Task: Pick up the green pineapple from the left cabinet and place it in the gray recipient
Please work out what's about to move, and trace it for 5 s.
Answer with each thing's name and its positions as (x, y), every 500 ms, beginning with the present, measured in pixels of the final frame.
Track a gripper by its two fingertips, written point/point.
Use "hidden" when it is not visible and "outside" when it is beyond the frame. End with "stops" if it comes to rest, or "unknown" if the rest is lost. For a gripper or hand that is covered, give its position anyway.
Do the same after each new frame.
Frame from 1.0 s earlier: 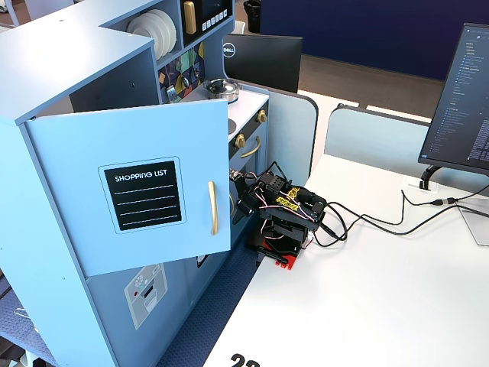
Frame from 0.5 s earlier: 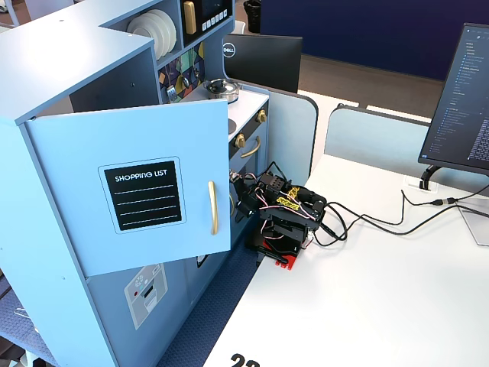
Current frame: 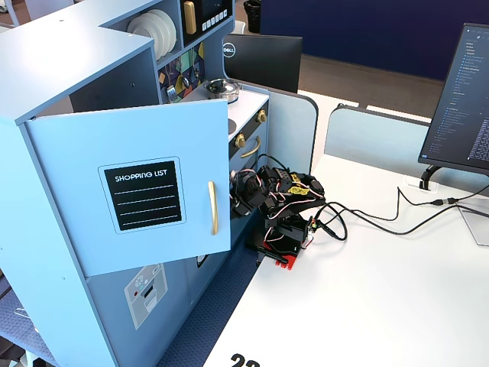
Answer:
black robot gripper: (222, 218)/(225, 222) (202, 200)/(206, 206) (188, 191)/(193, 203) (178, 193)/(183, 207) (172, 199)/(176, 212) (165, 203)/(170, 213) (162, 205)/(165, 212) (173, 190)/(175, 194) (194, 162)/(196, 166) (192, 148)/(193, 153) (184, 139)/(185, 143)

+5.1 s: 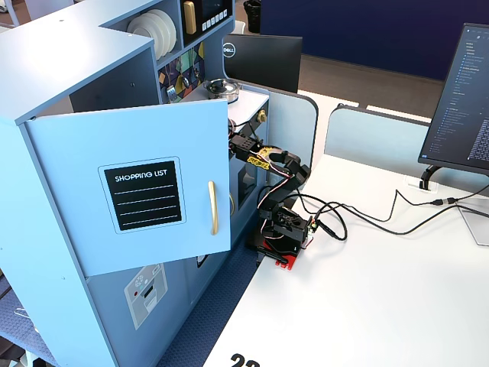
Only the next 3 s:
black robot gripper: (182, 137)/(183, 141) (184, 135)/(185, 147) (203, 143)/(205, 152) (222, 192)/(225, 196) (232, 219)/(235, 221) stops

